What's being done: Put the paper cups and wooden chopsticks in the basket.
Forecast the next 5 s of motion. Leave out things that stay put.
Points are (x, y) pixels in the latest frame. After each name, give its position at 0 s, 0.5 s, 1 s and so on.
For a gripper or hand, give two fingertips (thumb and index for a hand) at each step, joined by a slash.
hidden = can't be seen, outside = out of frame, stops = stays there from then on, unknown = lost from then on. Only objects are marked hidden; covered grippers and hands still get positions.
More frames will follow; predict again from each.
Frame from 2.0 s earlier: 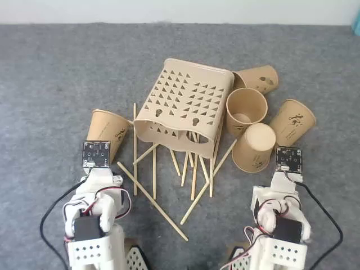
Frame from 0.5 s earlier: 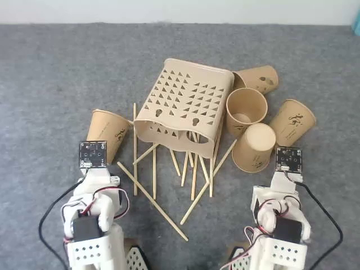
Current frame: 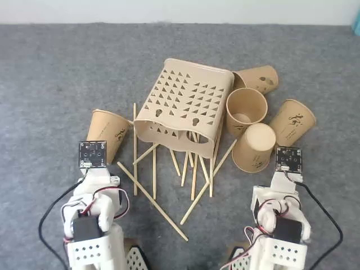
beige perforated plastic basket: (184, 107) (184, 107) (184, 107) (184, 107) (184, 107) (184, 107) (185, 106) (187, 104) (189, 102) (189, 97) (186, 93)
wooden chopstick: (169, 134) (169, 134) (169, 134) (169, 134) (169, 134) (169, 134) (169, 134) (169, 133) (169, 132) (167, 128) (164, 124)
left gripper: (97, 183)/(103, 183) (97, 183)/(103, 183) (97, 183)/(103, 183) (97, 181)/(103, 181) (96, 160)/(110, 159) (110, 145)/(134, 142) (117, 129)/(137, 129) (129, 124)/(144, 124) (140, 119)/(152, 119) (142, 109)/(151, 109) (137, 101)/(146, 102)
right gripper: (280, 190)/(273, 189) (280, 190)/(273, 189) (280, 190)/(273, 188) (280, 183)/(266, 180) (271, 169)/(254, 168) (269, 171)/(253, 172) (269, 171)/(253, 172) (271, 171)/(254, 172) stops

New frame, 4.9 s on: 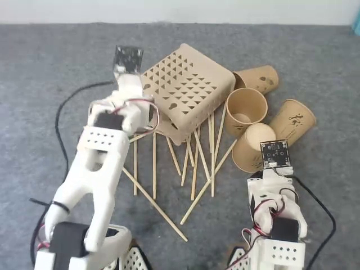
beige perforated plastic basket: (186, 93) (186, 93) (186, 90) (182, 89) (178, 85) (181, 82) (181, 79) (191, 79) (198, 75) (208, 65) (217, 58)
brown paper cup with dark spots: (254, 80) (254, 80) (254, 80) (254, 80) (254, 80) (254, 80) (254, 80) (258, 80) (262, 79) (270, 76) (275, 74)
wooden chopstick: (164, 124) (164, 124) (163, 123) (162, 123) (157, 121) (157, 118) (157, 115) (163, 114) (168, 113) stops
left gripper: (137, 101)/(146, 101) (137, 101)/(146, 103) (131, 98)/(147, 103) (114, 93)/(130, 101) (115, 83)/(131, 86) (122, 78)/(135, 77) (120, 73)/(133, 74) (136, 78)/(150, 81) (148, 71)/(160, 72) (169, 55)/(181, 53) (185, 42)/(207, 38)

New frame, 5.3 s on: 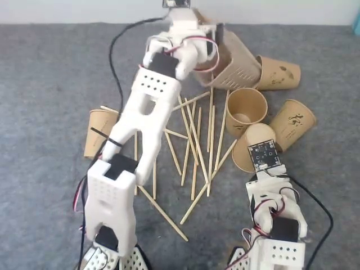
beige perforated plastic basket: (219, 55) (186, 77) (181, 75) (185, 75) (190, 74) (194, 74) (201, 73) (207, 73) (211, 73) stops
wooden chopstick: (144, 123) (139, 129) (137, 130) (137, 130) (138, 129) stops
wooden chopstick: (169, 112) (155, 114) (150, 115) (152, 116) (154, 115) (157, 114) (165, 114) (173, 114) (177, 114) stops
wooden chopstick: (196, 138) (186, 141) (181, 143) stops
left gripper: (188, 37)/(220, 29) (147, 41)/(174, 35) (121, 54)/(142, 55) (120, 58)/(140, 57) (129, 56)/(149, 51) (138, 55)/(159, 45) (149, 56)/(167, 48) (161, 56)/(175, 51) (168, 56)/(179, 53) (162, 53)/(178, 52) (155, 54)/(173, 56)

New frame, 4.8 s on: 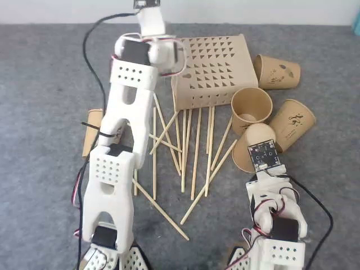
beige perforated plastic basket: (211, 73) (211, 73) (211, 73) (211, 73) (211, 72) (199, 63) (170, 59) (159, 57) (159, 52) (157, 60) (147, 91)
brown paper cup with dark spots: (276, 73) (276, 73) (276, 73) (276, 73) (276, 73) (276, 64) (285, 53) (293, 48) stops
brown paper cup: (103, 135) (103, 135) (103, 135) (103, 135) (103, 135) (103, 135) (103, 135) (103, 135) (103, 135) (102, 136) (98, 141)
wooden chopstick: (141, 130) (141, 130) (141, 130) (141, 130) (141, 130) (141, 130) (141, 130) (141, 130) (141, 130) (139, 133) (133, 141)
wooden chopstick: (177, 114) (177, 114) (177, 114) (177, 114) (177, 114) (182, 116) (186, 118) (186, 118) (185, 118) (185, 124) (185, 145)
left gripper: (159, 51)/(176, 51) (151, 59)/(168, 63) (152, 76)/(168, 79) (162, 94)/(188, 93) (171, 97)/(200, 92) (182, 90)/(205, 85) (180, 80)/(199, 77) (173, 65)/(191, 64) (172, 54)/(190, 55) (170, 53)/(190, 57) (162, 45)/(183, 47)

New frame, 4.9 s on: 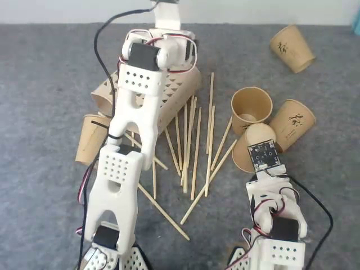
brown paper cup with dark spots: (292, 48) (292, 48) (292, 48) (292, 48) (292, 48) (292, 48) (292, 49) (291, 49) (283, 53) (271, 61) (263, 75)
left gripper: (168, 45)/(188, 47) (142, 45)/(161, 45) (116, 45)/(135, 43) (89, 82)/(108, 78) (76, 128)/(94, 121) (73, 125)/(90, 117) (72, 122)/(87, 115) stops
right gripper: (269, 172)/(254, 176) (275, 171)/(260, 174) (281, 170)/(267, 172) (292, 164)/(278, 165) (318, 107)/(304, 107) (316, 75)/(301, 75) (308, 57)/(294, 57) (294, 63)/(281, 66) (306, 61)/(292, 61) (304, 60)/(290, 59) (288, 65)/(274, 67)
hand on the right: outside outside outside outside outside outside (305, 265)/(330, 243) (300, 267)/(318, 252) (314, 262)/(332, 244) outside outside

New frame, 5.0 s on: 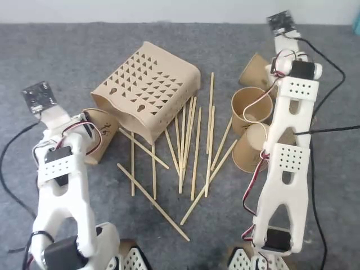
beige perforated plastic basket: (147, 91) (147, 91) (147, 91) (147, 91) (147, 91) (147, 91) (148, 91) (153, 85) (165, 75) (173, 72) (178, 71)
brown paper cup with dark spots: (263, 75) (259, 83) stops
brown paper cup: (96, 136) (96, 136) (97, 136) (98, 136) (100, 138) (101, 142) stops
wooden chopstick: (210, 113) (210, 113) (210, 113) (210, 113) (210, 113) (210, 113) (210, 113) (210, 113) (212, 113) (215, 112) (217, 111)
left gripper: (73, 121)/(88, 113) (73, 121)/(88, 113) (75, 120)/(90, 112) (77, 119)/(92, 112) (76, 112)/(93, 106) (76, 97)/(95, 94) (86, 93)/(103, 95) (92, 85)/(106, 87) (107, 74)/(120, 70) (122, 73)/(134, 70) (132, 74)/(146, 73)
right gripper: (288, 65)/(274, 67) (282, 55)/(269, 56) (306, 62)/(292, 61) (330, 68)/(316, 66) (344, 72)/(330, 69) outside (358, 134)/(343, 129) (325, 154)/(310, 152) (289, 162)/(275, 165) (281, 164)/(267, 168) (281, 164)/(267, 168)

